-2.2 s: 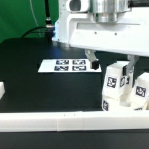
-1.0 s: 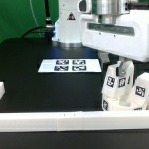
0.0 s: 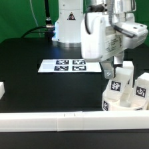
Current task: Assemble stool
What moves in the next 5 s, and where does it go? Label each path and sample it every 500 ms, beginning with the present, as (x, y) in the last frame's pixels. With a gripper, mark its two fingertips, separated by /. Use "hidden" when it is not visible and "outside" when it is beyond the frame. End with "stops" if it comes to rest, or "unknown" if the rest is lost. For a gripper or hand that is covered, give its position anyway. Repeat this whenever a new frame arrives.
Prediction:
gripper: (117, 72)/(112, 76) (122, 73)/(114, 77) (123, 69)/(112, 76) (124, 63)/(122, 69) (112, 65)/(133, 67) (106, 66)/(135, 66) (104, 70)/(136, 67) (105, 71)/(134, 67) (104, 77)/(125, 72) (104, 78)/(124, 73) (108, 78)/(126, 74)

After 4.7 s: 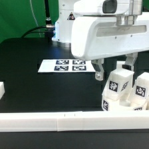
white tagged stool leg: (118, 85) (119, 85) (113, 86) (115, 86) (117, 87) (123, 86) (128, 86) (127, 85) (126, 85) stops
white tagged stool leg: (125, 78) (124, 78) (118, 78) (119, 77) (114, 77) (111, 79) (107, 81) (106, 81) (106, 80) stops
white tagged stool leg: (140, 90) (140, 90) (137, 90) (141, 88) (141, 84) (139, 81) (138, 79) (137, 78) (136, 77) stops
round white stool seat: (125, 102) (124, 102) (119, 102) (122, 102) (124, 100) (124, 100) (124, 100) (123, 99) (123, 98) stops
gripper: (104, 78)/(126, 73) (111, 77)/(123, 74) (105, 77)/(118, 75) (105, 77)/(122, 77) (113, 76)/(129, 77) (125, 76)/(138, 78) (127, 75)/(136, 78) (132, 75)/(132, 78) (135, 75)/(130, 78) (140, 64)/(135, 67) (132, 63)/outside

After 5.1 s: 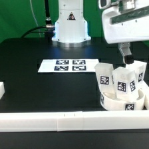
gripper: (131, 63)/outside (128, 64)/outside (122, 64)/outside (118, 66)/(147, 62) (117, 73)/(137, 68) (114, 74)/(135, 69) (115, 77)/(134, 70) (119, 79)/(138, 72) (122, 78)/(132, 75) (121, 78)/(132, 75) (119, 77)/(135, 77)

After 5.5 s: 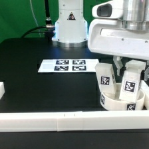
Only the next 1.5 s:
white tagged stool leg: (131, 85) (135, 85) (140, 85) (140, 85)
white tagged stool leg: (106, 79) (108, 82) (111, 86) (111, 85)
white tagged stool leg: (134, 76) (129, 76) (121, 76) (119, 75)
gripper: (125, 75)/(141, 78) (136, 74)/(148, 79) (139, 74)/(147, 79) (144, 74)/(143, 78)

